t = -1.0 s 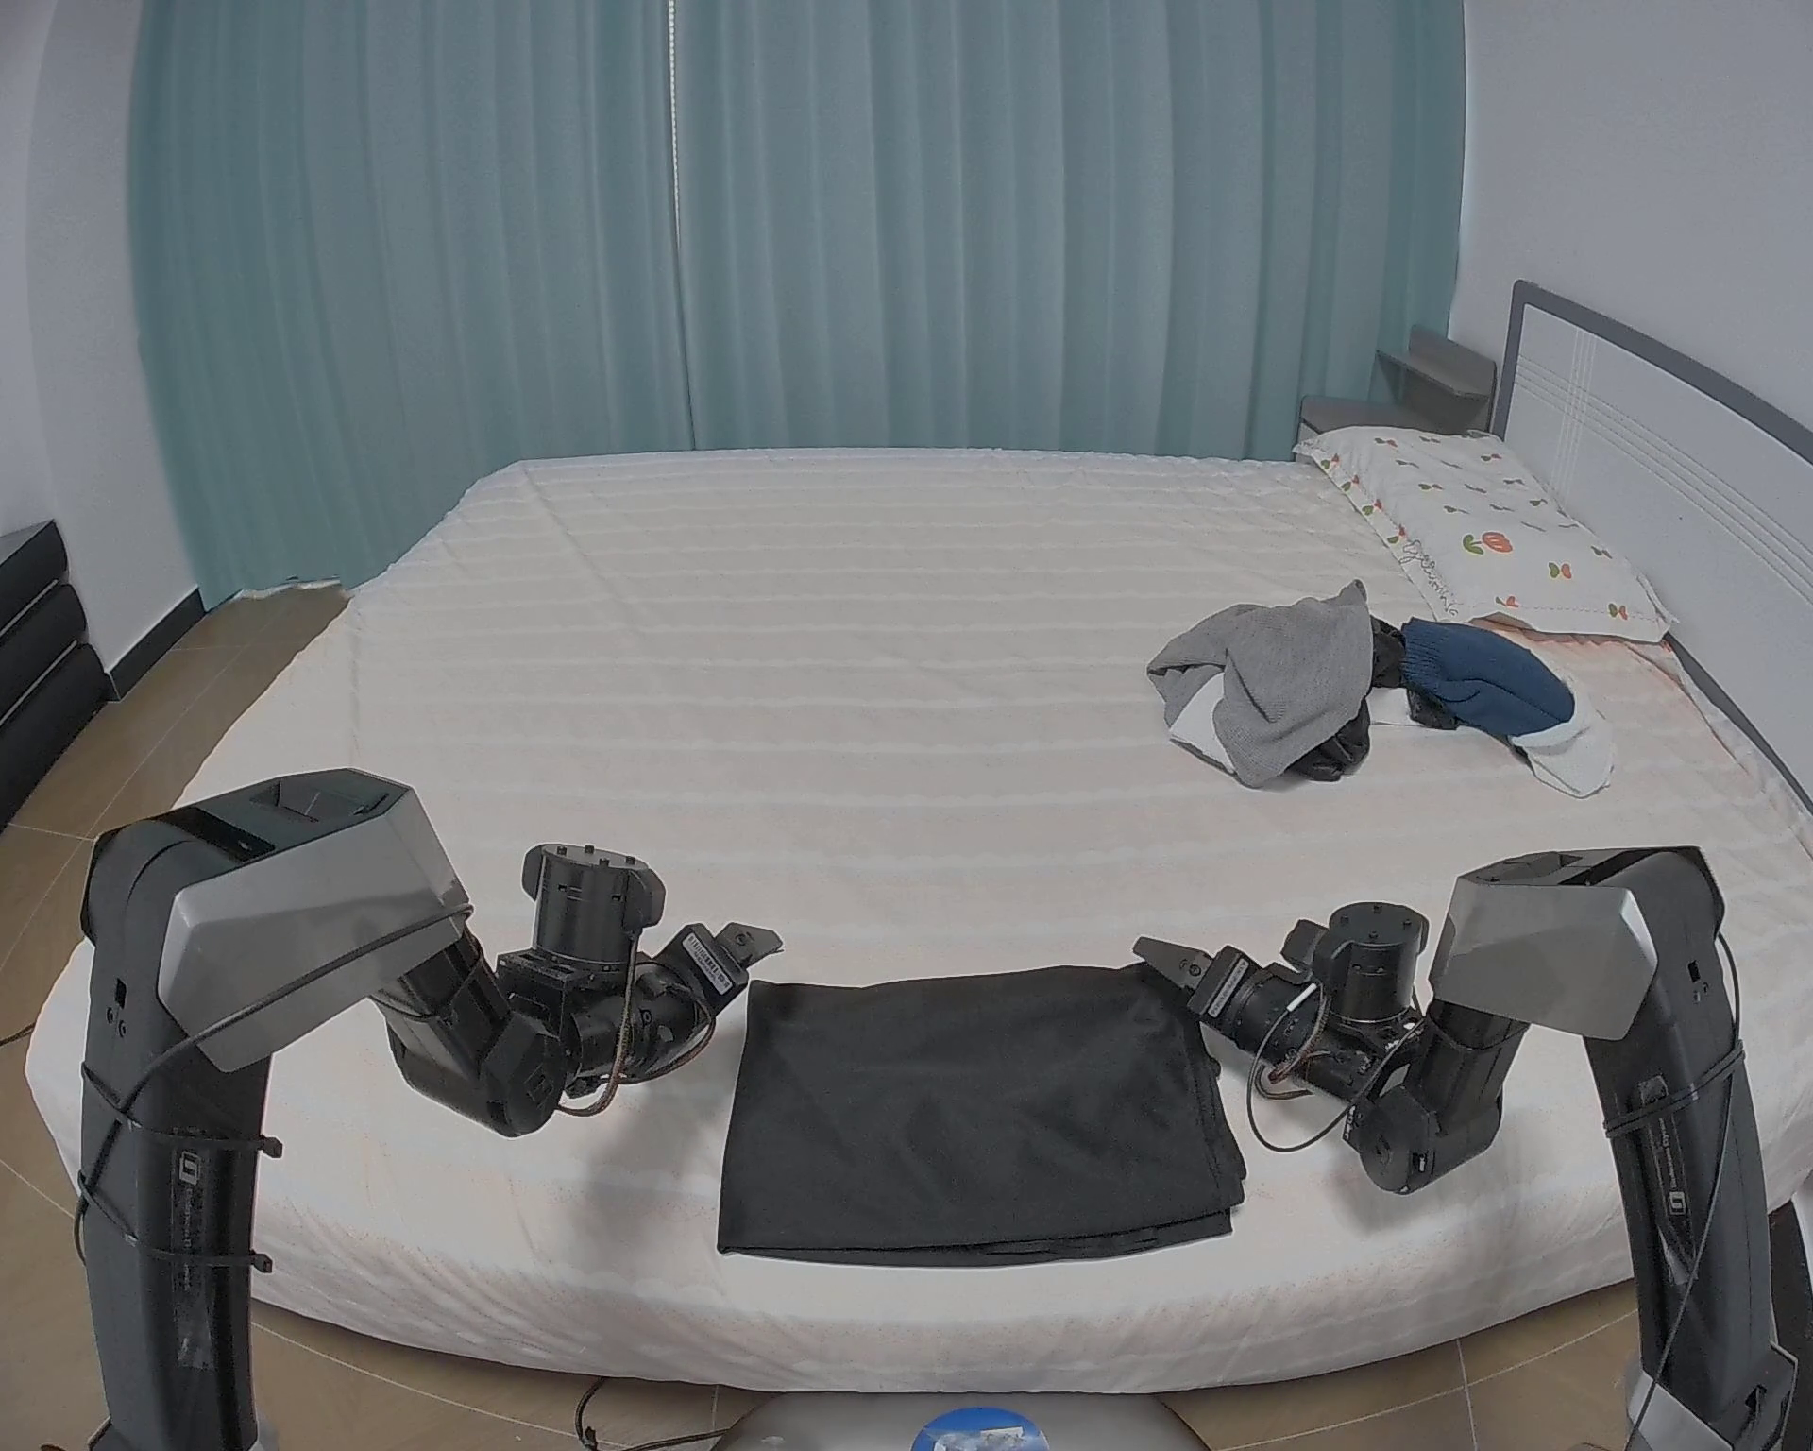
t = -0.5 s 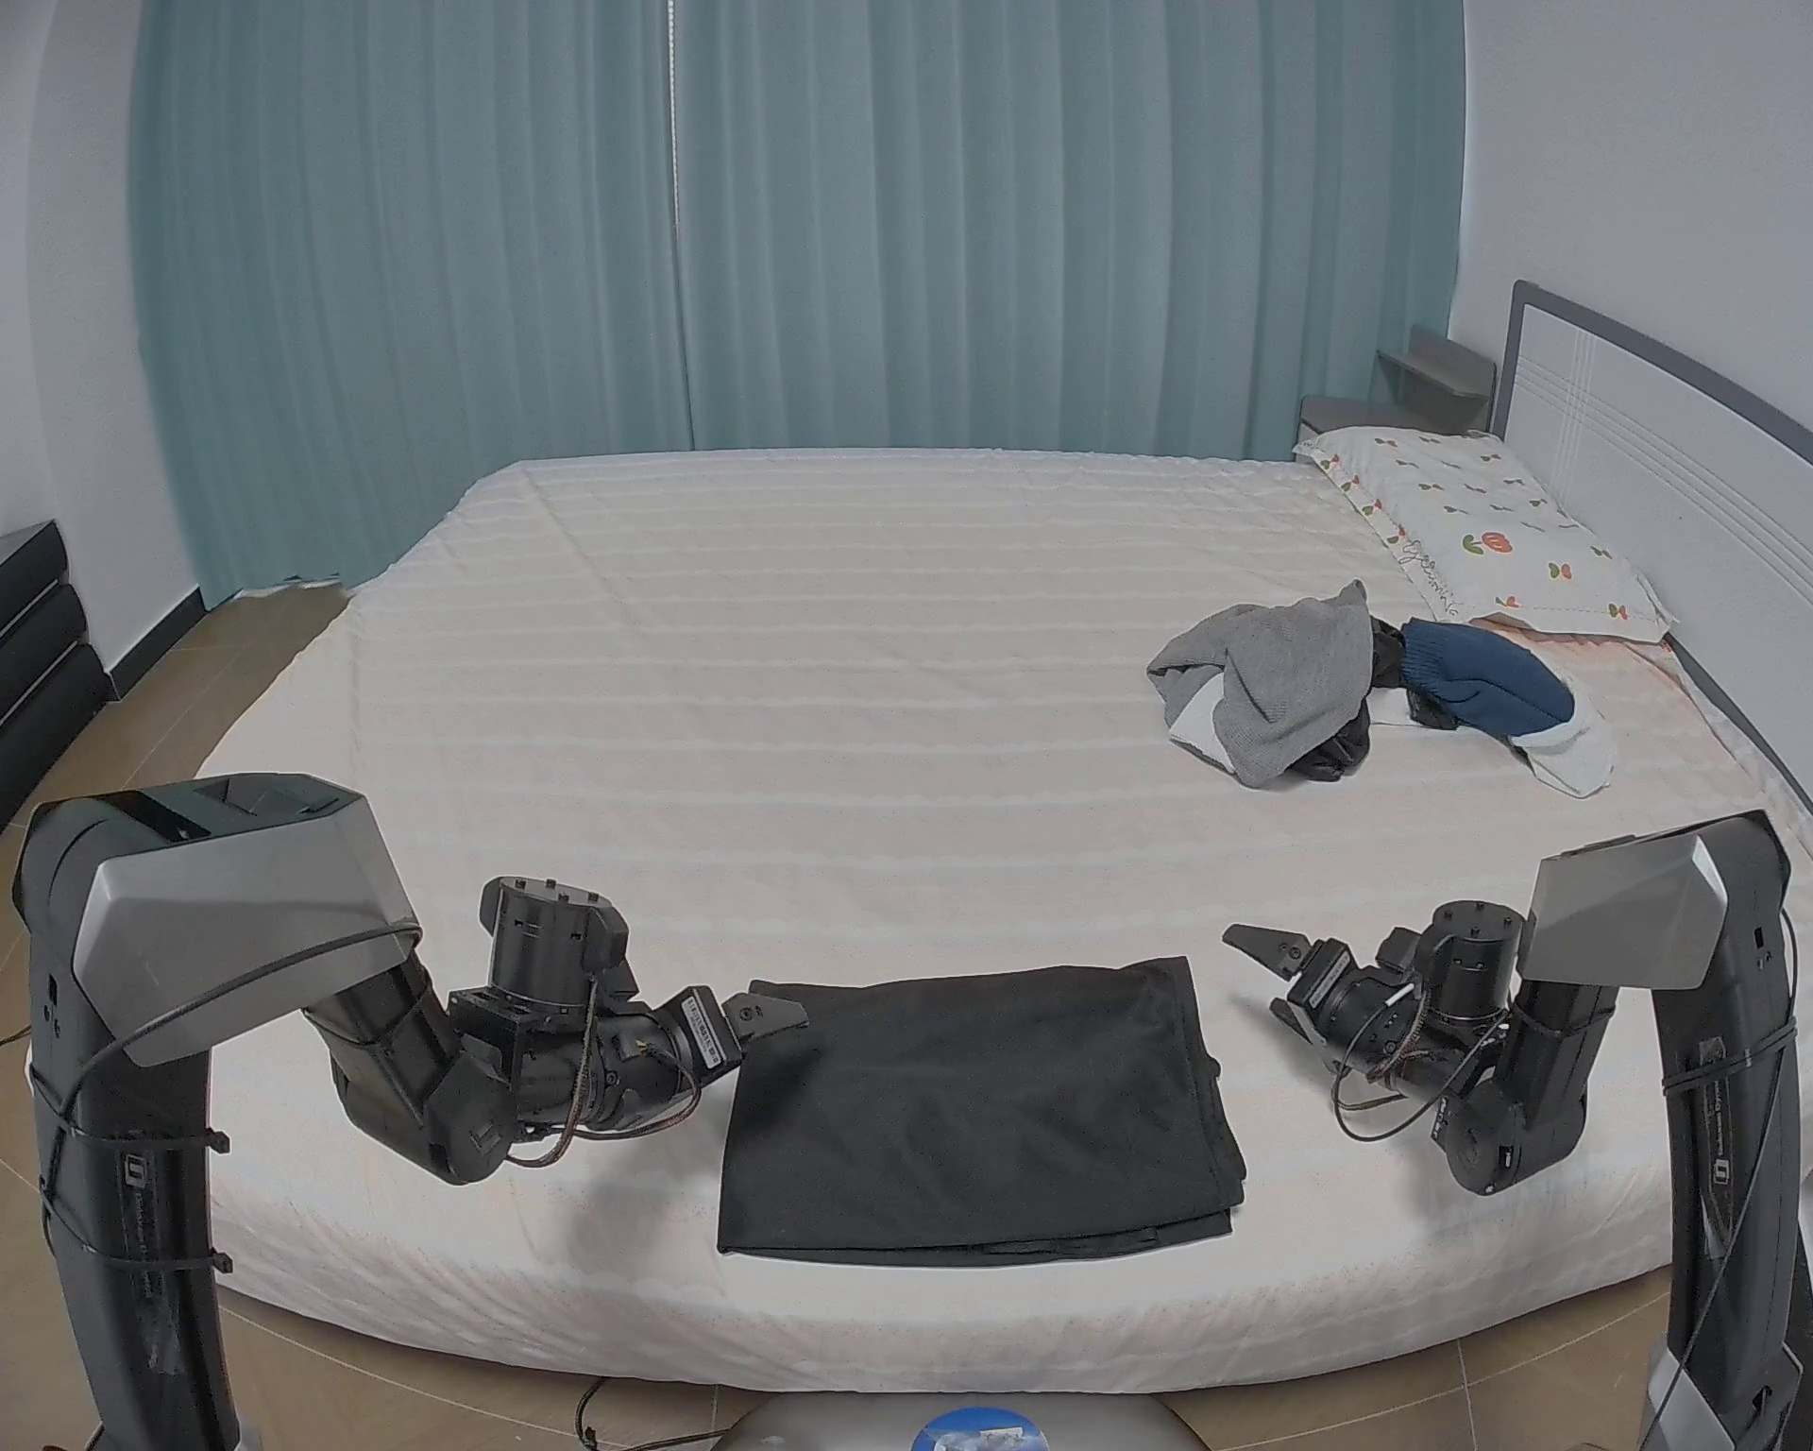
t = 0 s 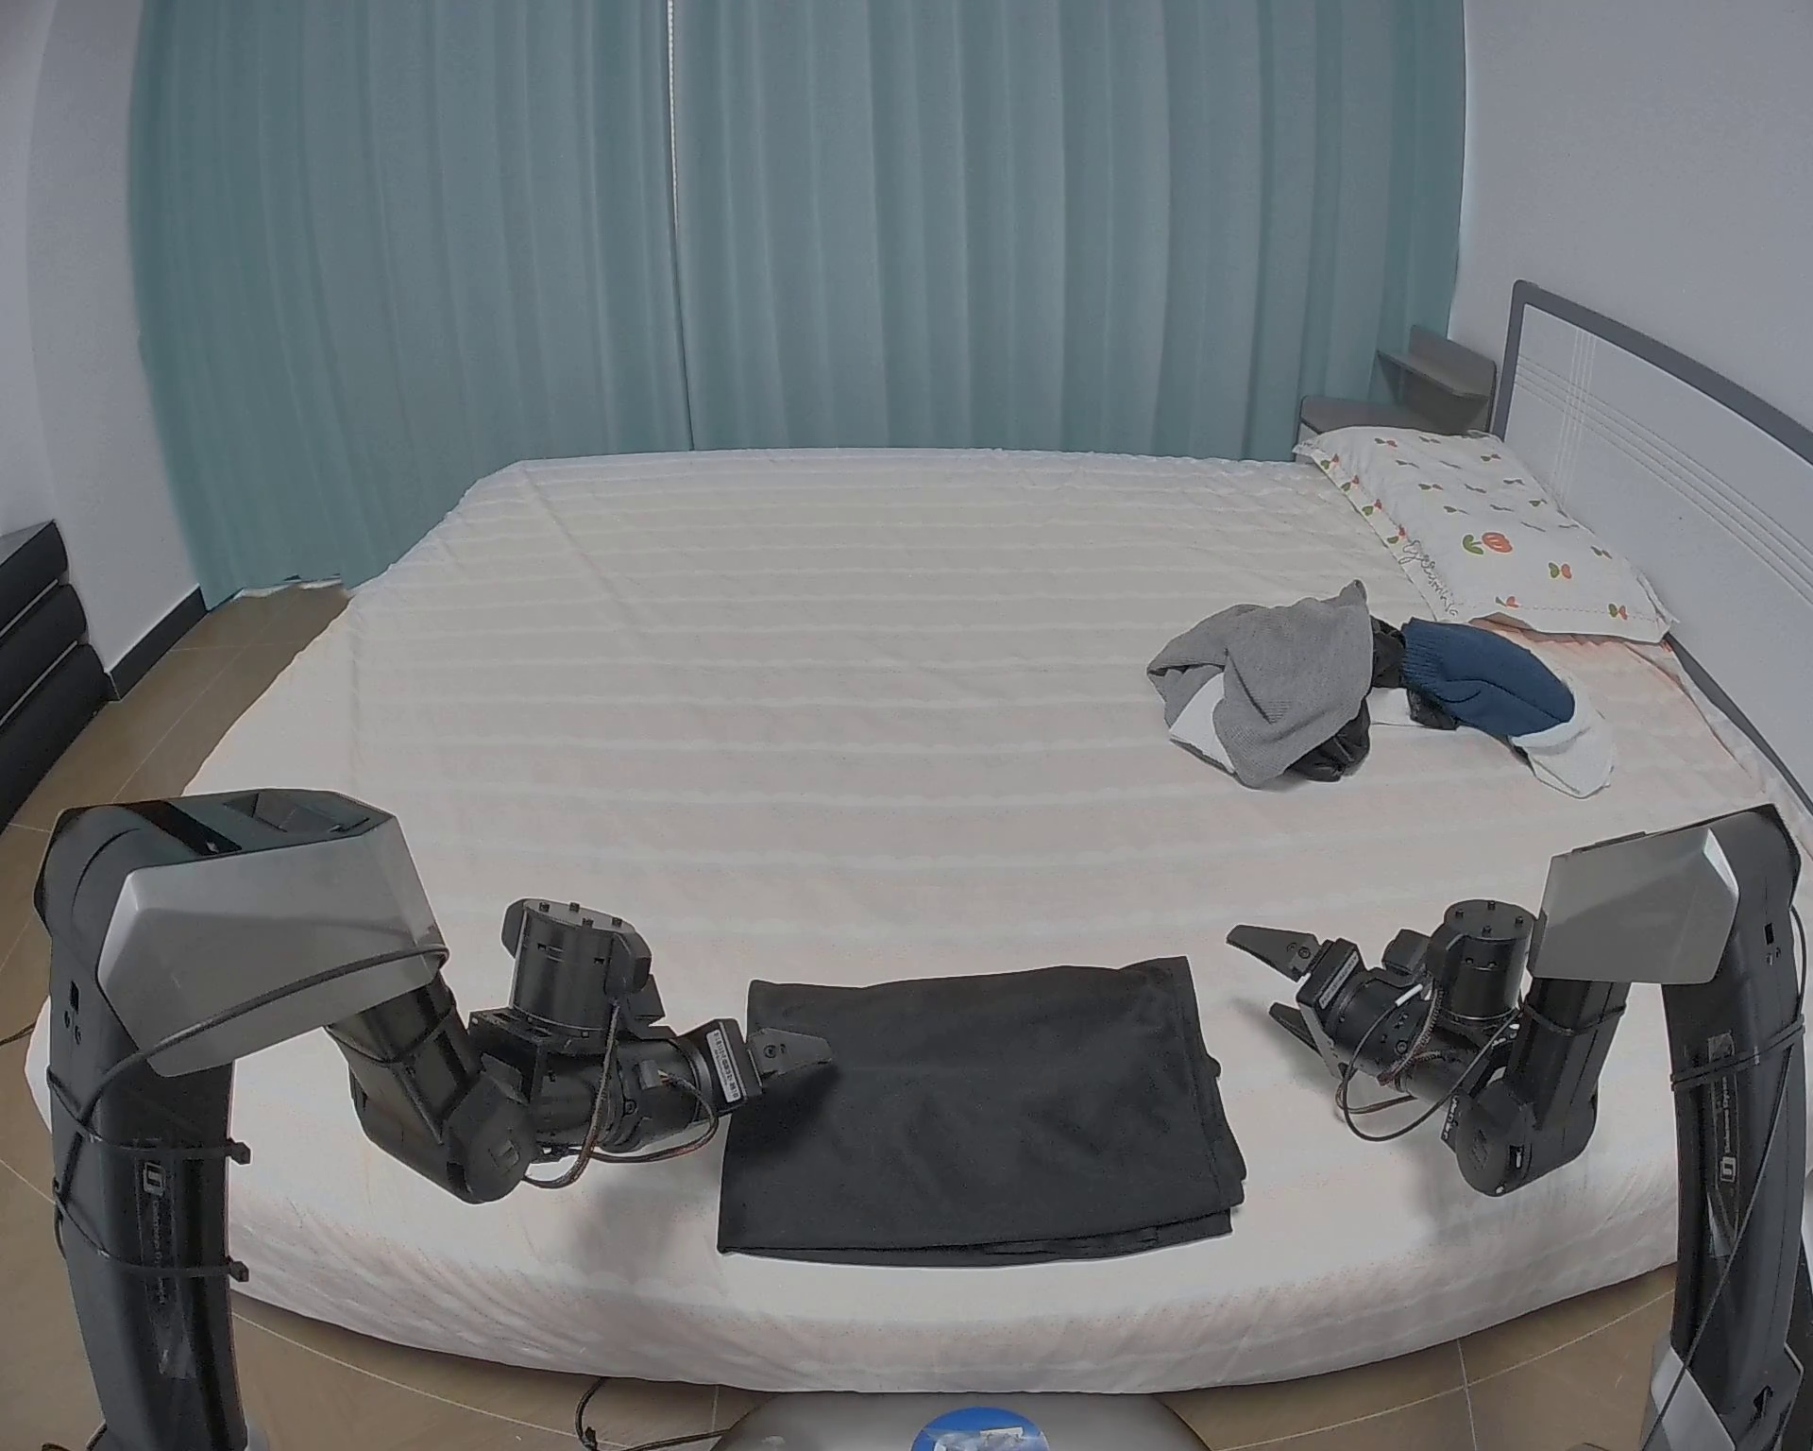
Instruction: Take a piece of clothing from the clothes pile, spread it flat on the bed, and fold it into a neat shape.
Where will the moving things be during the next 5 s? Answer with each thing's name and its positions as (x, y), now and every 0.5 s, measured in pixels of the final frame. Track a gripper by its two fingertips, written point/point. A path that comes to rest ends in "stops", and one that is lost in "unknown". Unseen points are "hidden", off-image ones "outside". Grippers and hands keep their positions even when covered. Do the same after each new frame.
robot's left gripper: (722, 1096)/(825, 1054) (778, 1066)/(786, 1062) (774, 1066)/(781, 1062) (768, 1062)/(776, 1059) (768, 1066)/(776, 1062) (768, 1070)/(776, 1065) (765, 1070)/(773, 1066) (773, 1079)/(781, 1075) (732, 1103)/(826, 1054) (712, 1083)/(811, 1026) (668, 1019)/(772, 956)
robot's right gripper: (1239, 922)/(1277, 995) (1239, 921)/(1277, 994) (1242, 920)/(1280, 994) (1241, 920)/(1279, 994) (1238, 924)/(1277, 998) (1238, 926)/(1276, 999) (1237, 925)/(1276, 998) (1237, 925)/(1276, 999) (1237, 924)/(1276, 998) (1220, 935)/(1263, 1006) (1215, 964)/(1279, 1011)

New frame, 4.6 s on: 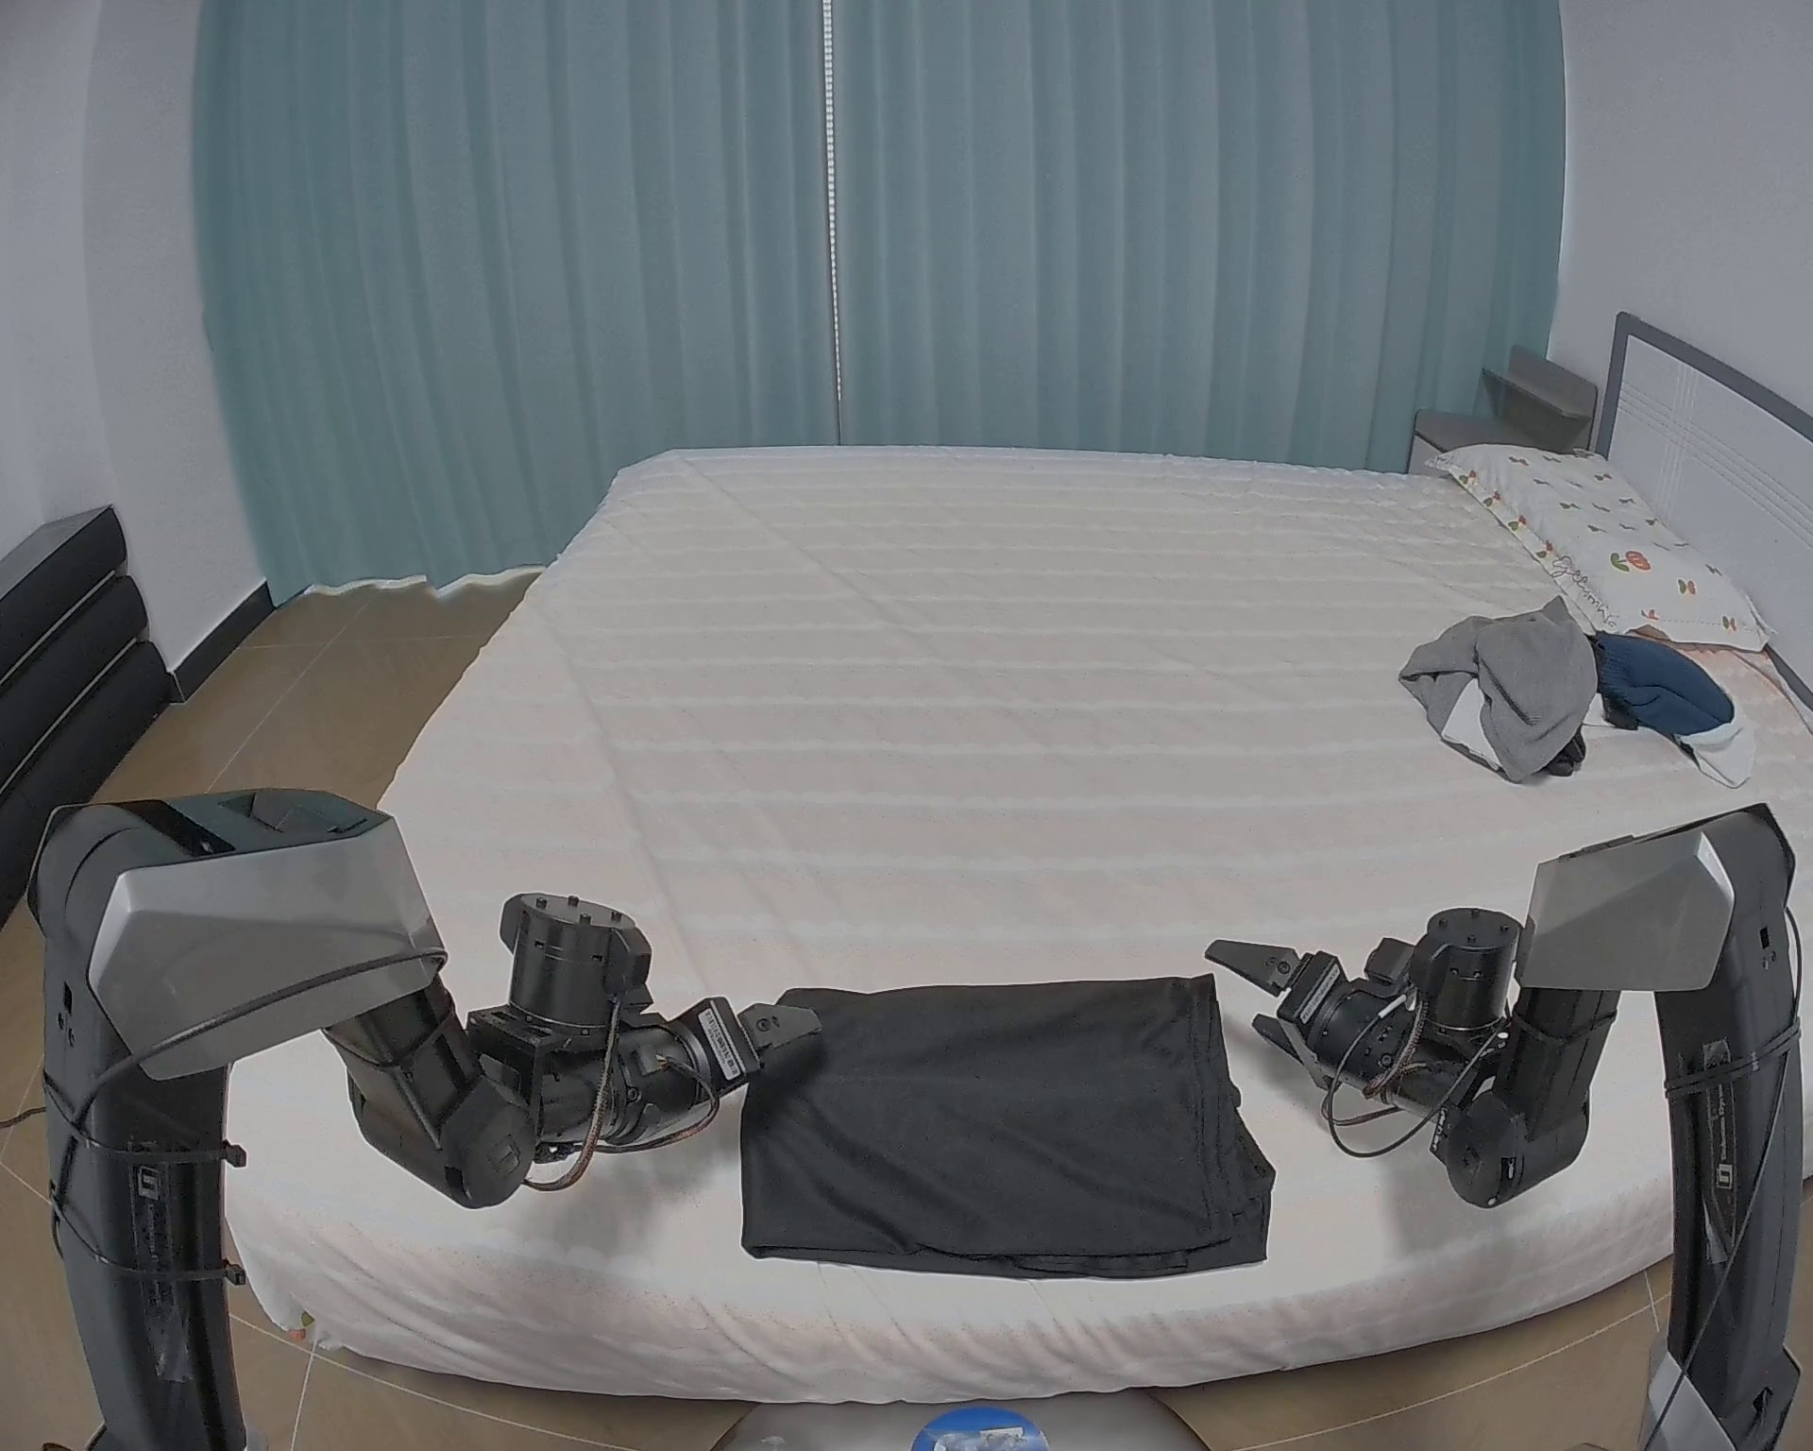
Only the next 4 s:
robot's left gripper: (707, 1075)/(805, 1018) (657, 999)/(761, 933) (525, 870)/(638, 780) (270, 835)/(385, 765) outside/(50, 968) outside outside/(46, 1170) (20, 1154)/(144, 1218) (88, 1208)/(215, 1278)
robot's right gripper: (1217, 936)/(1261, 1005) (1221, 963)/(1290, 1005) (1311, 882)/(1403, 906) (1511, 956)/(1598, 943) (1669, 1147)/(1757, 1058) (1693, 1232)/(1789, 1111) (1679, 1296)/(1786, 1173) (1694, 1240)/(1804, 1129) (1687, 1237)/(1787, 1162)

